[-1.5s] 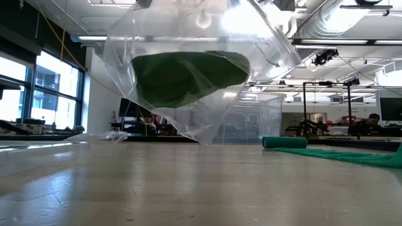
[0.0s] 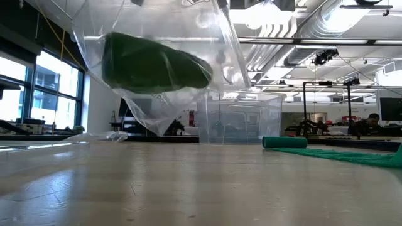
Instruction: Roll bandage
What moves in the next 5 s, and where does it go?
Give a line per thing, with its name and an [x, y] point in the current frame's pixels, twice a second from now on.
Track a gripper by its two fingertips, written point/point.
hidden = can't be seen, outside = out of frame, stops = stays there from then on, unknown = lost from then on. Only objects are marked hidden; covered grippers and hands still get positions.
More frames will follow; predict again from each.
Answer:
clear plastic bag with green roll: [158, 56] [156, 40] [154, 23] [137, 67] [131, 112] [133, 133] stops
green elastic bandage: [333, 151] [333, 151] [333, 151] [333, 151] [333, 151] [333, 151] [333, 151] [333, 151] [333, 151] [332, 151] [319, 137]
robot's left gripper: outside outside outside [184, 44]/[184, 44] [178, 84]/[180, 80] [127, 71]/[128, 55] [148, 52]/[152, 48] [179, 54]/[181, 51] [188, 51]/[188, 47] [191, 68]/[191, 64] [189, 62]/[190, 60]
robot's right gripper: outside [229, 11]/[229, 11] [238, 5]/[237, 7] [301, 2]/[288, 12] [255, 69]/[253, 69] [243, 66]/[243, 64] [235, 53]/[235, 51] [286, 50]/[282, 57] [292, 118]/[291, 118] [288, 141]/[285, 140] [291, 137]/[290, 137]

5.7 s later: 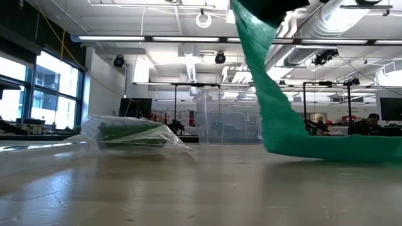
green elastic bandage: [290, 107] [286, 106] [282, 104] [279, 103] [278, 102] [276, 103] [273, 105] [242, 94] [224, 53] [302, 14] [318, 77]
robot's left gripper: outside outside outside outside outside [245, 3]/outside [250, 5]/[250, 4] outside outside outside outside
robot's right gripper: [260, 18]/[260, 17] [257, 9]/[257, 8] [257, 9]/[257, 8] [258, 10]/[258, 9] [258, 11]/[258, 10] [260, 13]/[259, 12] [259, 11]/[256, 10] outside outside outside outside

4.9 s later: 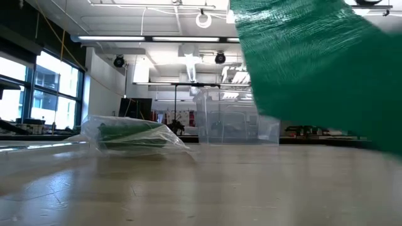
green elastic bandage: [327, 66] [283, 122] [267, 126] [258, 133] [254, 137] [253, 137] [255, 137] stops
robot's left gripper: outside [228, 7]/[228, 7] [216, 25]/[216, 25] [211, 30]/[212, 30] [209, 41]/[209, 41] [209, 39]/[210, 38] [209, 40]/[210, 40] [209, 42]/[209, 42] [209, 41]/[209, 41] [209, 41]/[209, 40] [209, 38]/[209, 38]
robot's right gripper: outside [390, 65]/[361, 70] [373, 84]/[357, 99] outside outside outside outside outside outside outside outside

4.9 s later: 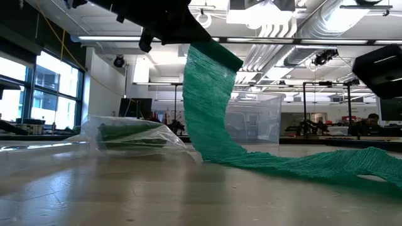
green elastic bandage: [256, 139] [256, 138] [256, 138] [281, 93] [286, 56] [273, 60] [258, 66] hidden hidden [353, 23] [298, 65]
robot's left gripper: [209, 39]/[209, 39] [209, 36]/[209, 36] [208, 37]/[209, 37] [199, 92]/[199, 92] [217, 86]/[217, 86] [204, 94]/[204, 94] [190, 88]/[190, 87] outside stops
robot's right gripper: outside outside outside outside outside outside outside outside outside [344, 49]/[344, 49] [376, 75]/[349, 88]

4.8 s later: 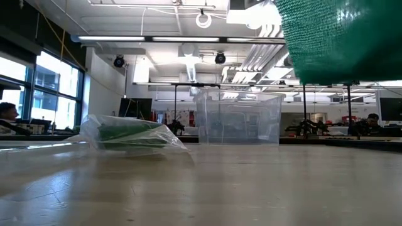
green elastic bandage: [345, 39] [226, 104] [317, 126] [298, 130] [249, 142] [208, 129] [204, 132] [215, 124] [256, 83] [216, 58] [147, 82]
robot's left gripper: outside outside outside outside [207, 38]/[207, 38] [190, 51]/[191, 51] [188, 59]/[188, 59] [191, 62]/[191, 62] [181, 100]/[181, 100] [157, 94]/[157, 94] [151, 61]/[151, 61]
robot's right gripper: [347, 71]/[338, 77] outside outside outside outside outside [331, 118]/[278, 114] [278, 202]/[276, 201] outside outside outside

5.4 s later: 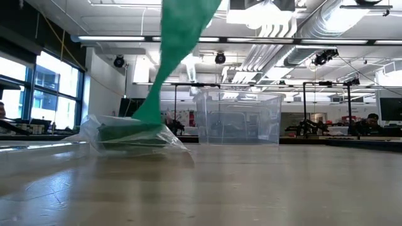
green elastic bandage: [176, 44] [262, 67] [272, 105] [263, 146] [258, 154] [283, 137] [242, 50] [276, 46] [282, 35] [289, 27] [296, 20]
robot's left gripper: outside outside outside [210, 69]/[210, 69] [200, 76]/[200, 75] [195, 95]/[195, 95] [170, 94]/[170, 93] [154, 69]/[155, 69] [152, 64]/[152, 64] [155, 85]/[155, 85] [178, 58]/[178, 58]
robot's right gripper: outside outside outside outside outside/[346, 215] outside outside outside outside outside outside

